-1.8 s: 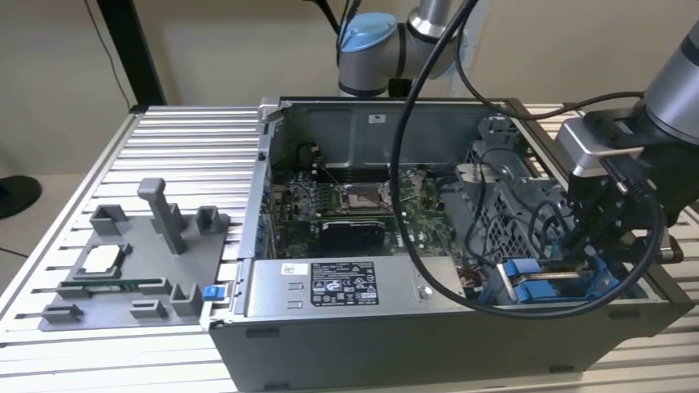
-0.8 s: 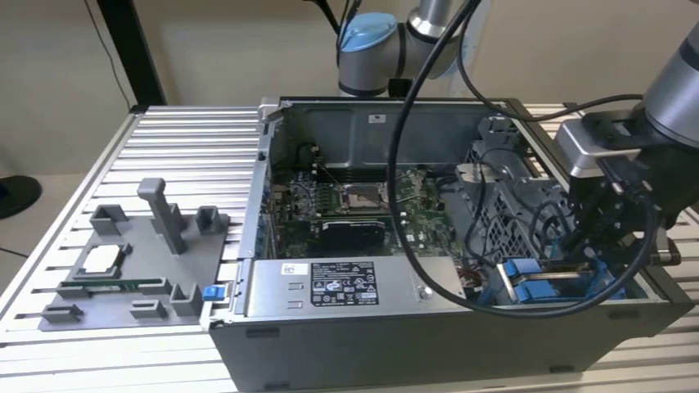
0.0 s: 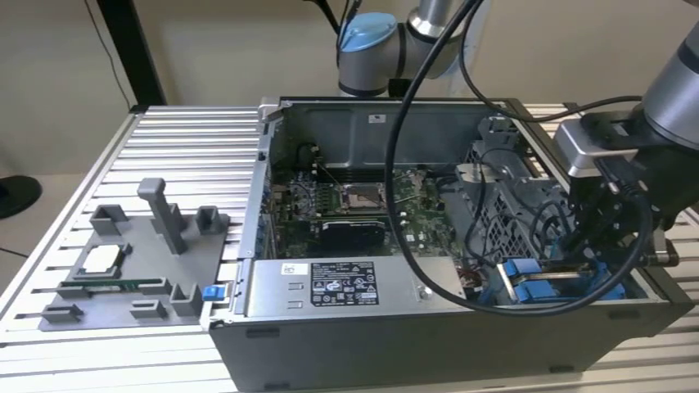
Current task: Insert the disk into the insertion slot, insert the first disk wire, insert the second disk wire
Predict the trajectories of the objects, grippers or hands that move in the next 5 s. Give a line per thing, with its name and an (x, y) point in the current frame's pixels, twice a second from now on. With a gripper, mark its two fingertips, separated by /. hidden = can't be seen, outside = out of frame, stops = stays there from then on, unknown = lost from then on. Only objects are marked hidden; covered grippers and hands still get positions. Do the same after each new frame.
gripper: (577, 254)/(577, 254) (576, 255)/(576, 255) (574, 257)/(574, 257) (573, 259)/(573, 259) (561, 222)/(597, 289) (568, 211)/(606, 279) (576, 199)/(616, 268) (580, 193)/(622, 262) stops

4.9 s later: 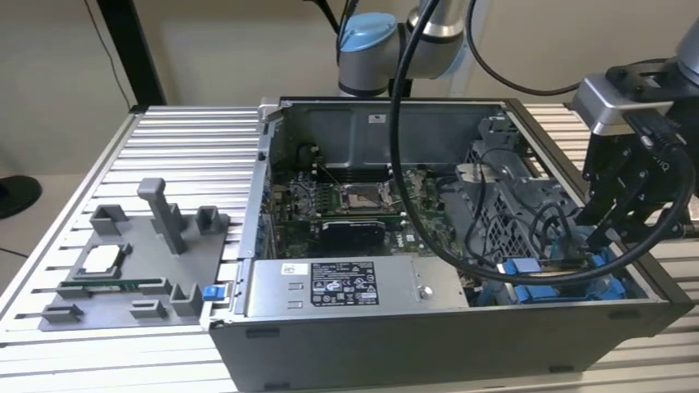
gripper: (580, 192)/(622, 261) (580, 192)/(623, 261) (584, 192)/(627, 261) (588, 190)/(631, 258) (597, 188)/(642, 257) (602, 188)/(647, 256) (599, 189)/(645, 257) (599, 189)/(643, 257) (599, 189)/(643, 257) (611, 228)/(611, 228) (611, 228)/(611, 228)

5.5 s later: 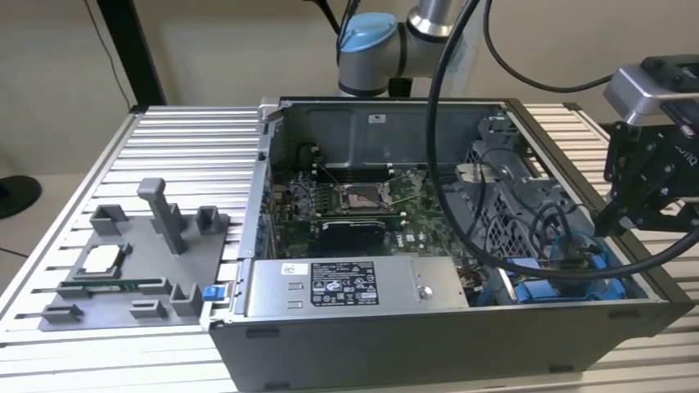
gripper: (609, 227)/(609, 227) (597, 226)/(597, 226) (582, 227)/(582, 227) (569, 228)/(569, 228) (563, 233)/(563, 233) (558, 238)/(558, 238) (556, 244)/(556, 244) (556, 247)/(556, 247) (558, 249)/(558, 249) (560, 251)/(560, 251) (564, 252)/(564, 252)

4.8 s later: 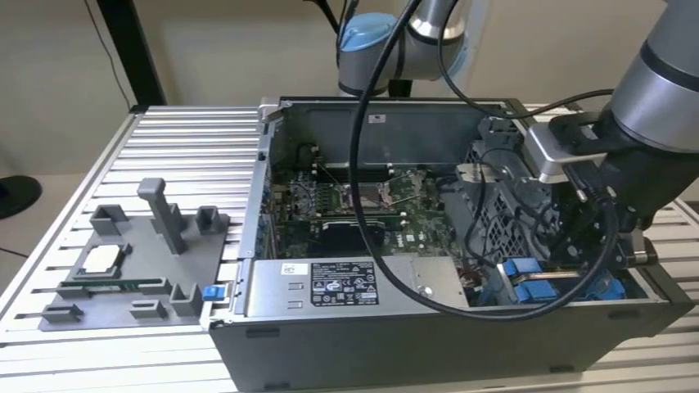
gripper: (562, 252)/(562, 252) (564, 253)/(564, 253) (564, 253)/(564, 253) (565, 254)/(565, 254) (565, 254)/(565, 254) (564, 256)/(564, 256) (562, 259)/(562, 259) (548, 221)/(586, 290) (555, 209)/(596, 279) (564, 194)/(609, 265) (571, 183)/(619, 253)

